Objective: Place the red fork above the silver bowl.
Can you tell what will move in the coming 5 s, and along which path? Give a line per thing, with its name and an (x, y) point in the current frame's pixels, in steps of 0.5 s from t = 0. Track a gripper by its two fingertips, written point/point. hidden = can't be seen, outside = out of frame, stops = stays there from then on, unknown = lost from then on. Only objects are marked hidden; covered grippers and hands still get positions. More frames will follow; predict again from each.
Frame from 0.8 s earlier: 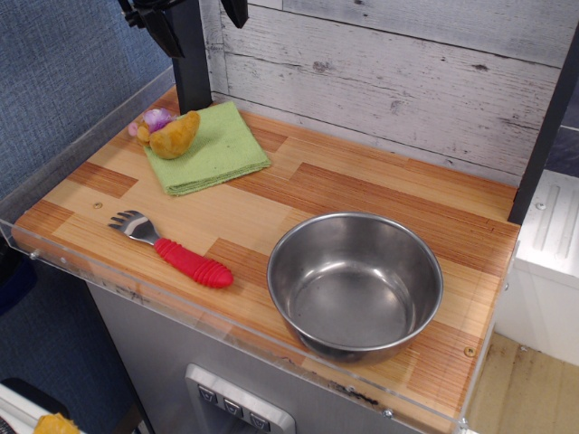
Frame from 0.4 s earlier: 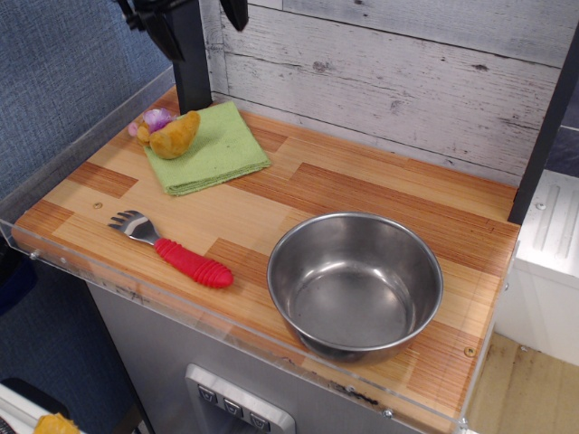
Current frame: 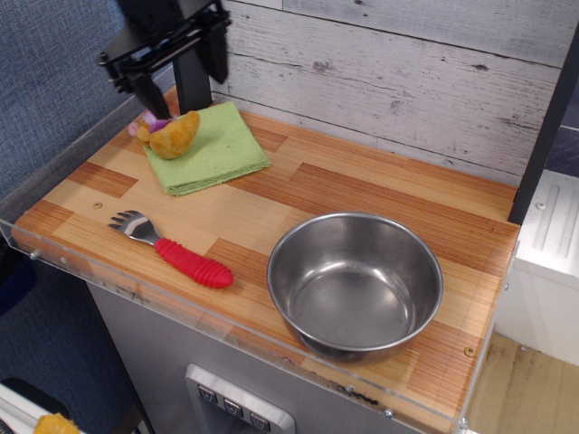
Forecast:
red-handled fork: (171, 250) (171, 250) (171, 250) (171, 250) (171, 250) (171, 250) (172, 247) (173, 204) (239, 131) (314, 109) (364, 129)
black robot gripper: (165, 118)/(221, 82) (143, 164)/(200, 128) (127, 212)/(185, 176) (125, 258)/(185, 223) (147, 279)/(204, 247) (168, 287)/(222, 258) (169, 280)/(208, 261) (169, 236)/(202, 223) (242, 160)/(270, 143) (321, 136)/(345, 117) (371, 155)/(393, 136)

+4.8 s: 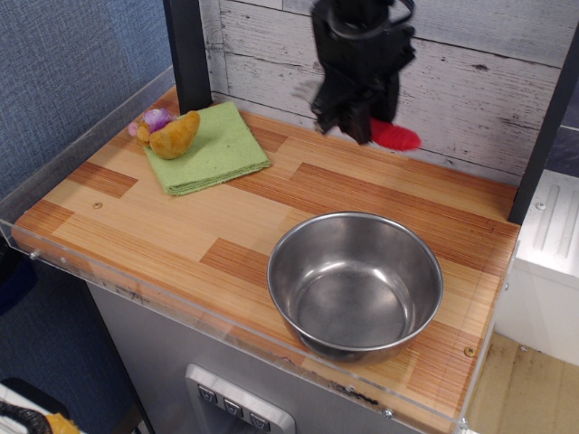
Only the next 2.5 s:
red-handled fork: (356, 117) (375, 148) (394, 179) stops
black robot gripper: (364, 143)/(386, 124) (382, 174)/(404, 155) (401, 204)/(422, 186) (396, 203)/(436, 168) (368, 194)/(413, 160) (325, 102)/(379, 61)

